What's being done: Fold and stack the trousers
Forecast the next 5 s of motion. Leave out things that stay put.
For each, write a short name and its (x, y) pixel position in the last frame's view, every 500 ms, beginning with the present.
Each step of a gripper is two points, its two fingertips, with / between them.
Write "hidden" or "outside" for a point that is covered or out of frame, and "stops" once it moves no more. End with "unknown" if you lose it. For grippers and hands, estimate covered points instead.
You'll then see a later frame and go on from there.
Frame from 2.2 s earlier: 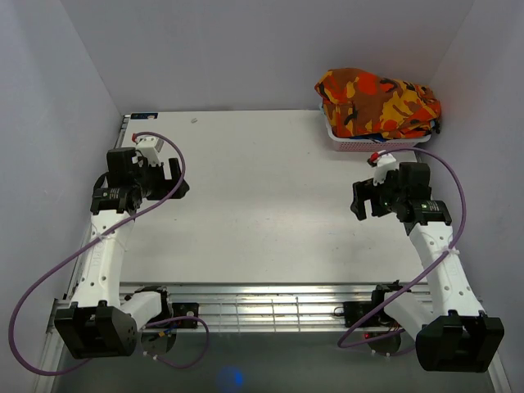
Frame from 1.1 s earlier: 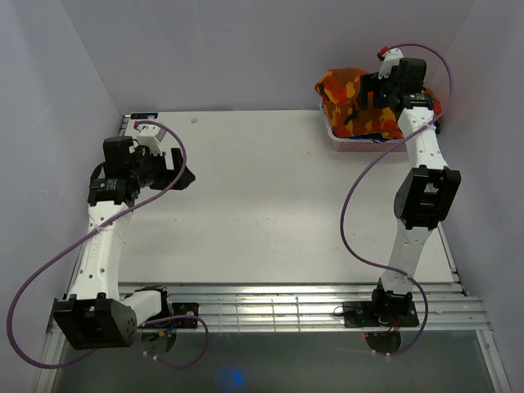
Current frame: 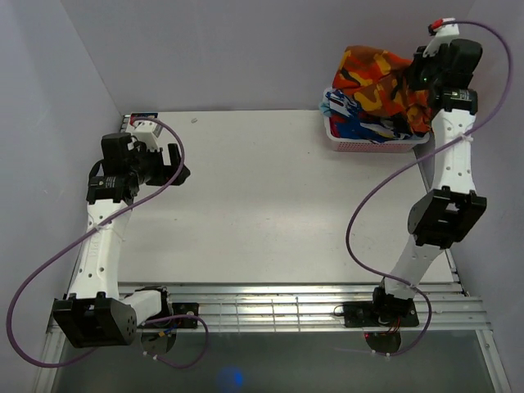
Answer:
orange camouflage trousers: (386, 88) (369, 77) (322, 136) (300, 189) (289, 203) (280, 205) (279, 204) (266, 190) (232, 176) (207, 196) (211, 197)
robot's left gripper: (164, 170)/(189, 171) (159, 159)/(185, 159) (171, 153)/(195, 160) (193, 168)/(210, 182) (267, 184)/(276, 209) (328, 190)/(331, 213) (330, 204)/(330, 206) (306, 134)/(306, 134) (151, 127)/(151, 127) (131, 180)/(131, 180) (138, 175)/(138, 175)
robot's right gripper: (404, 71)/(404, 71) outside (333, 122)/(333, 122) (280, 153)/(293, 153) (341, 125)/(361, 125) (420, 165)/(439, 177) (425, 178)/(443, 190) (411, 181)/(428, 189) (313, 201)/(327, 191) (285, 215)/(299, 206) (285, 200)/(285, 200)

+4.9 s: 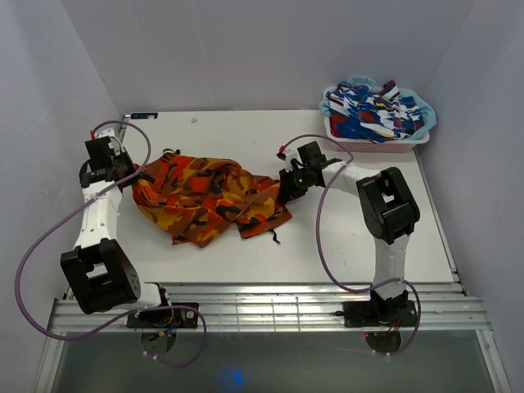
orange camouflage trousers: (206, 197) (237, 199) (258, 209) (250, 212) (250, 212) (250, 212) (248, 210) (245, 208) (240, 205) stops
robot's left gripper: (135, 176)/(135, 176) (143, 179)/(143, 179) (136, 200)/(136, 200) (127, 201)/(151, 201) (145, 162)/(167, 163) (161, 177)/(181, 177) (175, 182)/(177, 182) (158, 183)/(158, 183) (141, 181)/(141, 181) stops
robot's right gripper: (279, 201)/(280, 201) (352, 172)/(353, 171) (374, 169)/(374, 168) (356, 177)/(359, 172) (363, 177)/(381, 166) (354, 212)/(370, 211) (362, 210)/(362, 210) (402, 184)/(404, 183) (394, 191)/(414, 183) (387, 198)/(394, 195) (338, 170)/(351, 165)

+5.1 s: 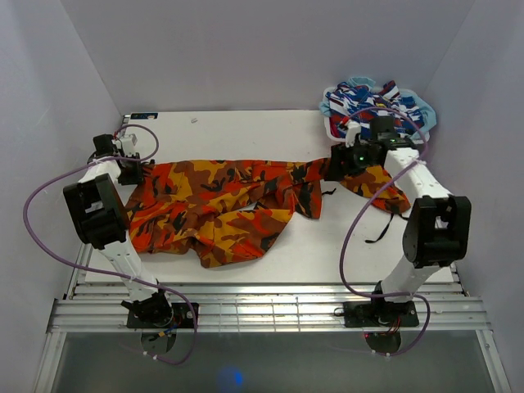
orange camouflage trousers: (240, 205) (239, 206) (247, 206) (257, 206) (261, 212) (266, 217) stops
robot's left gripper: (139, 182)/(145, 181) (137, 183)/(149, 181) (144, 181)/(144, 181) (140, 176)/(140, 176) (137, 177)/(138, 177) (121, 174)/(142, 175) (126, 178)/(147, 178) (138, 187)/(143, 187) (137, 184)/(137, 184) (130, 186)/(130, 186) (125, 178)/(141, 180)
robot's right gripper: (325, 178)/(337, 174) (307, 204)/(315, 202) (349, 197)/(349, 197) (430, 223)/(430, 223) (439, 254)/(444, 252) (436, 212)/(456, 209) (395, 196)/(413, 193) (401, 191)/(401, 191) (426, 171)/(426, 170) (428, 188)/(444, 166) (396, 186)/(406, 174)

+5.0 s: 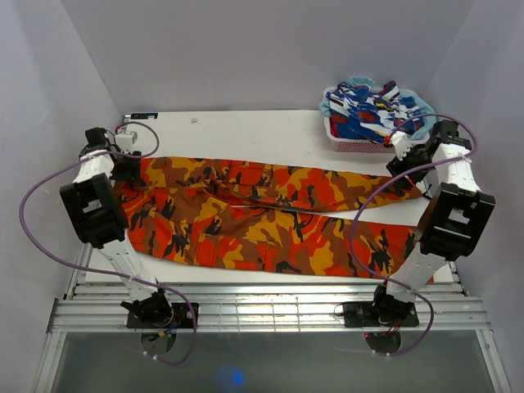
robot's left gripper: (125, 178)/(141, 180) (138, 182)/(153, 184) (139, 183)/(154, 185) (140, 183)/(154, 185) (139, 184)/(154, 185) (140, 185)/(155, 187) (141, 188)/(156, 190) (140, 188)/(155, 190) (139, 188)/(154, 190) (138, 188)/(153, 190) (138, 171)/(153, 174)
robot's right gripper: (396, 186)/(406, 174) (389, 192)/(395, 184) (404, 180)/(413, 171) (401, 191)/(401, 191) (412, 177)/(416, 171) (371, 193)/(370, 180) (363, 194)/(360, 184) (367, 198)/(366, 195) (380, 195)/(380, 195) (394, 246)/(392, 232) (382, 201)/(387, 194)

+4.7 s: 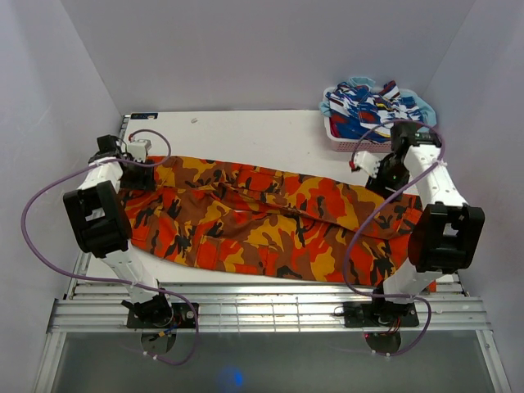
orange camouflage trousers: (271, 223) (271, 223) (268, 220) (267, 219) (269, 218) (269, 218) (270, 215) (273, 211) stops
robot's left gripper: (141, 187)/(155, 189) (143, 170)/(157, 173) (146, 180)/(160, 181) (145, 188)/(159, 188) (137, 188)/(151, 188) (144, 175)/(160, 179) (152, 199)/(166, 205) (150, 216)/(164, 222) (145, 224)/(154, 232) (168, 150)/(179, 157) (219, 166)/(227, 169)
robot's right gripper: (388, 203)/(392, 189) (378, 224)/(384, 220) (368, 197)/(374, 193) (385, 191)/(392, 185) (435, 201)/(445, 194) (385, 202)/(400, 188) (391, 260)/(399, 251) (408, 234)/(417, 223) (393, 184)/(401, 174) (373, 193)/(379, 186) (375, 198)/(380, 192)

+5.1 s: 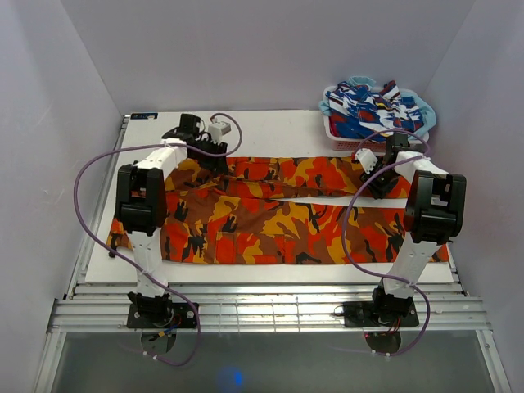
robot's left gripper: (222, 170)/(228, 172) (218, 201)/(220, 202) (213, 200)/(220, 207) (144, 125)/(163, 136) (134, 150)/(146, 163) (133, 168)/(138, 177) (137, 176)/(138, 178) (137, 177)/(138, 179) (138, 176)/(138, 178) (138, 176)/(138, 178) (132, 168)/(133, 170)
robot's right gripper: (375, 198)/(381, 192) (377, 199)/(382, 192) (384, 218)/(389, 211) (397, 176)/(411, 157) (400, 181)/(407, 160) (399, 187)/(404, 166) (399, 213)/(400, 198) (411, 179)/(415, 159) (404, 191)/(405, 171) (403, 187)/(403, 187) (413, 175)/(413, 175)

